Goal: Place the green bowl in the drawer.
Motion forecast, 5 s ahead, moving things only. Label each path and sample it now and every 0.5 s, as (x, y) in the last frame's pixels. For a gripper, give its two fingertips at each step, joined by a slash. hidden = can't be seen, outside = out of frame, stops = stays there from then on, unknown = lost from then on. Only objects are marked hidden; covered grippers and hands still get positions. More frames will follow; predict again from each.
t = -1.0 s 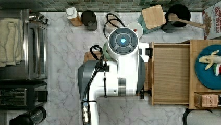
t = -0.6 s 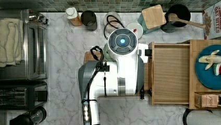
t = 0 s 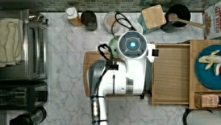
green bowl: (120, 47) (144, 54) (168, 65) (177, 63) (175, 63) (174, 66) (174, 69) (171, 72) (168, 75) stops
gripper: (129, 58)/(126, 55) (148, 65)/(147, 62) (169, 77)/(169, 74) (178, 75)/(178, 72) (177, 75)/(176, 72) (176, 77)/(176, 74) (174, 81)/(174, 78) (171, 84)/(170, 81) (171, 88)/(171, 80) (173, 92)/(172, 77) (174, 91)/(173, 77)

